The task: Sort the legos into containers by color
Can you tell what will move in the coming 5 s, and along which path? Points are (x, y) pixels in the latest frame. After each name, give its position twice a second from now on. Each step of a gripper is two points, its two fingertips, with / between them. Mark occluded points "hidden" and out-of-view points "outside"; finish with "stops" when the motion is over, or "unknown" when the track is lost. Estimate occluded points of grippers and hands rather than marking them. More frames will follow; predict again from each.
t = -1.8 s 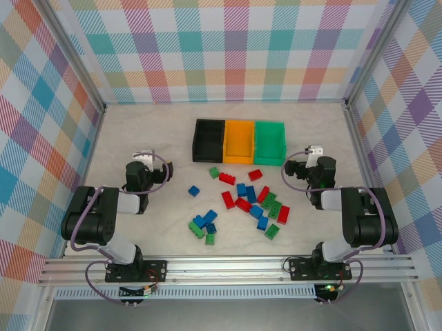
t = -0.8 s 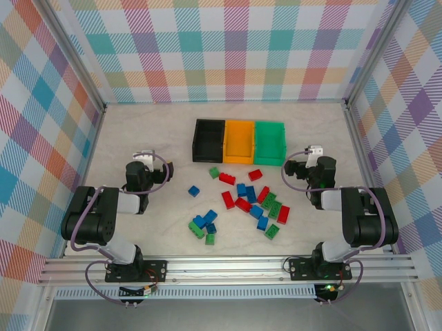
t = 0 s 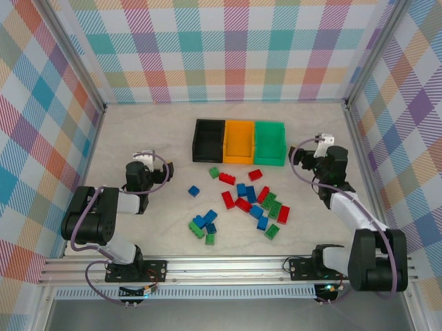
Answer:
long red brick: (263, 194) (263, 194) (263, 194) (263, 194) (263, 195) (267, 173) (272, 145) (267, 142) hidden hidden hidden
long green brick: (269, 201) (269, 201) (269, 201) (269, 201) (271, 195) (275, 197) (279, 202) stops
long red brick: (283, 214) (283, 214) (283, 214) (283, 214) (284, 215) (287, 217) (290, 220) stops
robot's left gripper: (145, 162)/(168, 162) (146, 163)/(168, 163) (139, 145)/(161, 138) (136, 170)/(160, 162) (132, 184)/(156, 176) stops
robot's right gripper: (294, 147)/(317, 148) (280, 174)/(295, 181) (264, 191)/(278, 194) (259, 191)/(271, 192) (259, 193)/(267, 193) (261, 185)/(266, 185) (265, 135)/(278, 136) (262, 170)/(275, 170) (248, 175)/(262, 175) (249, 171)/(256, 171) (253, 174)/(258, 173)

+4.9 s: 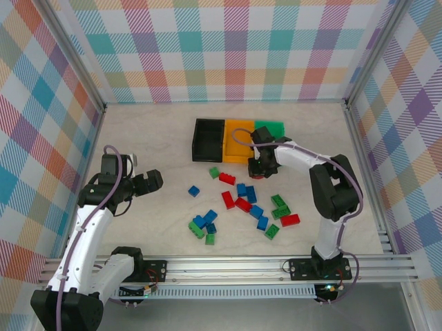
short red brick: (258, 174) (253, 175) (253, 175) hidden hidden (269, 149) hidden hidden hidden hidden (273, 154)
short blue brick: (241, 190) (241, 190) (241, 190) (241, 190) (241, 190) (241, 190) (241, 190) (241, 190) (242, 190) (241, 190) (239, 181)
robot's right gripper: (252, 174)/(257, 174) (253, 162)/(260, 162) (248, 175)/(264, 174) (249, 179)/(258, 178) (256, 147)/(267, 147) (253, 170)/(268, 169) (236, 188)/(249, 185) (234, 189)/(244, 186) (237, 188)/(248, 184) (236, 191)/(247, 188) (235, 185)/(242, 183)

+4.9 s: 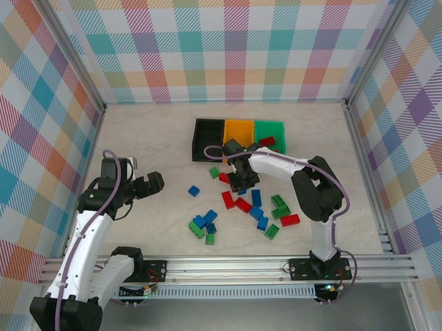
short blue brick: (241, 189) (236, 164) hidden (235, 146) (235, 146) (235, 146) (233, 142) stops
long blue brick: (256, 198) (256, 198) (256, 198) (256, 198) (253, 196) (242, 156) (241, 149) stops
square blue brick: (194, 191) (194, 191) (194, 191) (194, 191) (194, 191) hidden (194, 191) (194, 191) hidden hidden (234, 137)
robot's left gripper: (135, 189)/(159, 181) (137, 190)/(161, 182) (163, 202)/(182, 194) (171, 211)/(191, 203) (172, 201)/(193, 193) (174, 202)/(195, 195) (182, 190)/(201, 185) (185, 192)/(200, 193) (189, 189)/(197, 190) (217, 139)/(225, 139) (222, 144)/(237, 144)
robot's right gripper: (237, 189)/(243, 187) (235, 134)/(245, 133) (239, 165)/(253, 163) (251, 190)/(264, 188) (248, 195)/(255, 194) (237, 142)/(245, 141) (241, 156)/(255, 154) (256, 174)/(272, 172) (260, 179)/(275, 178) (264, 191)/(279, 191) (260, 197)/(274, 197)

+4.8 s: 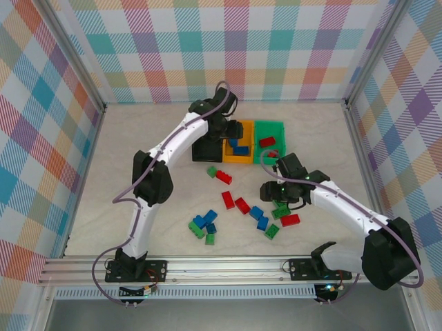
long red brick: (242, 205) (242, 205) (242, 205) (244, 205) (249, 191) (259, 161) hidden hidden hidden (271, 148) (271, 148)
long green brick: (196, 230) (196, 230) (196, 230) (196, 230) (196, 230) (196, 230) (196, 230) (194, 221) (190, 207) (187, 193) (207, 145)
short blue brick: (256, 213) (256, 213) (256, 213) (256, 213) (256, 213) (256, 213) (256, 213) (258, 211) (261, 208) (265, 205) (265, 205)
square blue brick: (211, 228) (211, 228) (211, 228) (211, 228) (211, 228) (211, 228) (211, 228) (220, 223) (235, 215) (249, 207) (252, 205)
robot's left gripper: (225, 136)/(238, 136) (204, 164)/(219, 164) (182, 198)/(198, 197) (174, 203)/(191, 200) (172, 206)/(188, 203) (172, 208)/(189, 205) (172, 221)/(188, 217) (185, 232)/(201, 231) (190, 231)/(197, 231) (183, 200)/(189, 200) (203, 143)/(209, 143)
robot's right gripper: (263, 195)/(278, 196) (253, 205)/(268, 204) (243, 207)/(258, 204) (239, 205)/(249, 203) (240, 199)/(246, 198) (259, 146)/(267, 146) (256, 156)/(270, 156) (261, 164)/(274, 164) (261, 167)/(275, 167) (261, 171)/(275, 172) (260, 192)/(274, 193)

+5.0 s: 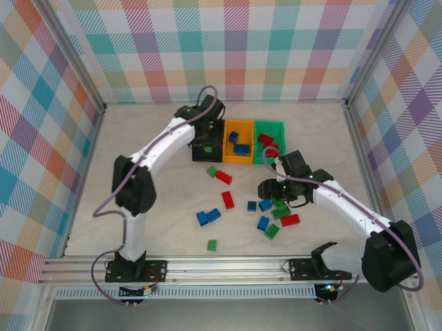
robot's left gripper: (204, 142)/(209, 142) (196, 136)/(208, 135) (197, 159)/(211, 158) (189, 195)/(202, 195) (185, 198)/(197, 197) (185, 199)/(197, 197) (185, 199)/(197, 197) (186, 202)/(199, 199) (187, 213)/(200, 210) (182, 214)/(195, 211) (173, 217)/(186, 213)
robot's right gripper: (261, 193)/(274, 194) (264, 203)/(277, 204) (263, 221)/(277, 223) (268, 229)/(283, 232) (264, 233)/(280, 235) (271, 234)/(278, 235) (263, 223)/(270, 223) (236, 190)/(243, 189) (213, 163)/(220, 162) (193, 131)/(205, 129) (198, 152)/(210, 150)

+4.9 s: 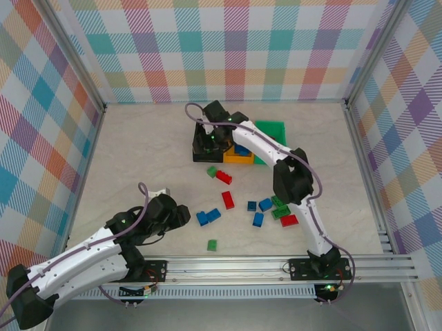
robot's left gripper: (173, 217)/(186, 213) (180, 217)/(193, 213) (194, 219)/(209, 217) (192, 219)/(206, 218) (196, 217)/(199, 217) (197, 204)/(198, 204) (198, 189)/(200, 189) (222, 170)/(224, 170) (220, 173)/(221, 173) (186, 209)/(203, 207) (195, 212)/(210, 215)
robot's right gripper: (197, 150)/(210, 148) (214, 170)/(227, 166) (236, 192)/(248, 186) (234, 187)/(246, 182) (236, 186)/(249, 181) (237, 187)/(251, 182) (238, 187)/(252, 182) (241, 184)/(256, 179) (249, 179)/(264, 176) stops

